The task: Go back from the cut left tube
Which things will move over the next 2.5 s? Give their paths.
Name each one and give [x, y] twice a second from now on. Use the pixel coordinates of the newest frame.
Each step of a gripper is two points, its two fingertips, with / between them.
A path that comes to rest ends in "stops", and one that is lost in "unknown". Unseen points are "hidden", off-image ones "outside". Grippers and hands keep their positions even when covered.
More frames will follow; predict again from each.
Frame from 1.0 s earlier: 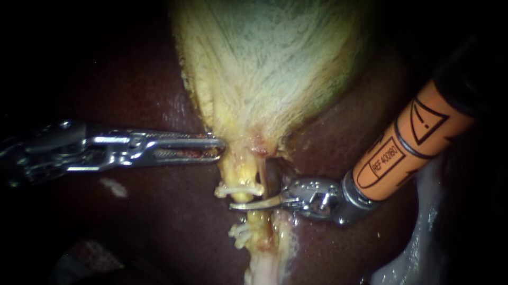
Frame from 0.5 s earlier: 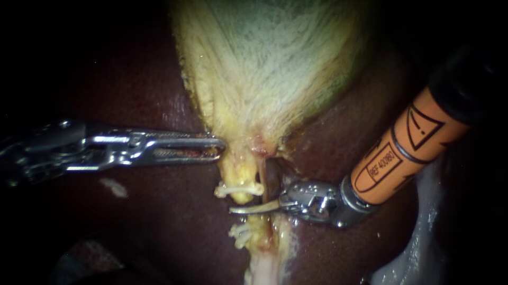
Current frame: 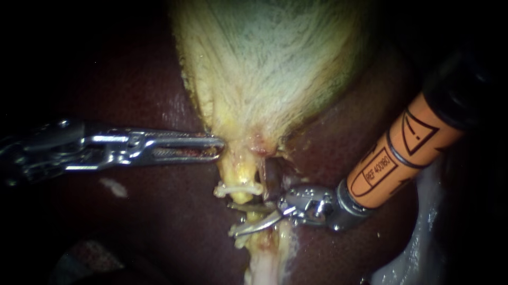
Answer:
left gripper: [224, 142]/[219, 158] [223, 141]/[218, 157] [222, 140]/[218, 157] [221, 140]/[217, 157] [226, 141]/[221, 158] [250, 154]/[246, 169]
right gripper: [227, 204]/[236, 236] [255, 191]/[264, 227] [284, 177]/[292, 218] [315, 160]/[322, 203] [318, 160]/[326, 203] [318, 160]/[327, 204]

